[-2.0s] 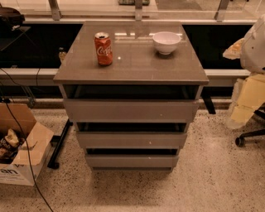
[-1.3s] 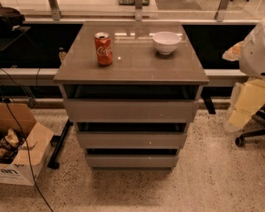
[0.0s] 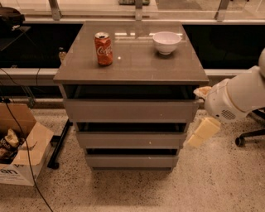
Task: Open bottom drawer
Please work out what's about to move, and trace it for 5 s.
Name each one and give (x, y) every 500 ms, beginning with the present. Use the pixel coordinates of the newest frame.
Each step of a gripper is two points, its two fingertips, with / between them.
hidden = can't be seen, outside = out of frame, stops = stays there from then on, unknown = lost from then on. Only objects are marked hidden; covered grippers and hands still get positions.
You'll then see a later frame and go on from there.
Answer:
robot gripper with yellow fingers: (194, 92)/(186, 147) (189, 100)/(182, 149) (184, 107)/(175, 154) (180, 114)/(168, 158) (177, 121)/(164, 161) (178, 127)/(165, 163) (179, 132)/(167, 165) (179, 133)/(165, 166) (176, 137)/(162, 169) (174, 141)/(160, 172) (174, 144)/(160, 174)

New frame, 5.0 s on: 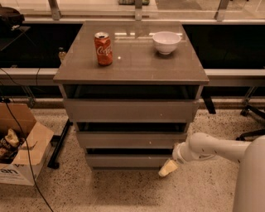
grey drawer: (132, 157) (132, 157) (132, 157) (132, 157) (132, 157) (132, 157) (132, 157) (132, 157) (131, 158) (131, 160) (131, 164)
robot gripper with yellow fingers: (174, 144)/(160, 174) (175, 147)/(160, 175) (174, 150)/(158, 177) (172, 154)/(156, 180) (170, 158)/(154, 183) (167, 156)/(151, 180) (164, 153)/(149, 176) (162, 152)/(147, 173) (161, 153)/(149, 169) (158, 156)/(150, 167) (153, 162)/(148, 171)

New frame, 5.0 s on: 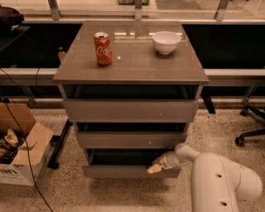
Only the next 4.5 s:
grey drawer: (131, 164) (131, 163) (132, 163) (132, 163) (131, 166) (131, 172) (131, 171) (131, 171) (131, 173) (131, 176)
robot gripper with yellow fingers: (153, 162)/(148, 171) (154, 162)/(148, 174) (156, 161)/(148, 177) (157, 163)/(149, 179) (159, 171)/(153, 181) (158, 177)/(156, 187) (157, 176)/(154, 186) (159, 175)/(153, 195) (160, 179)/(152, 199) (160, 182)/(153, 200)

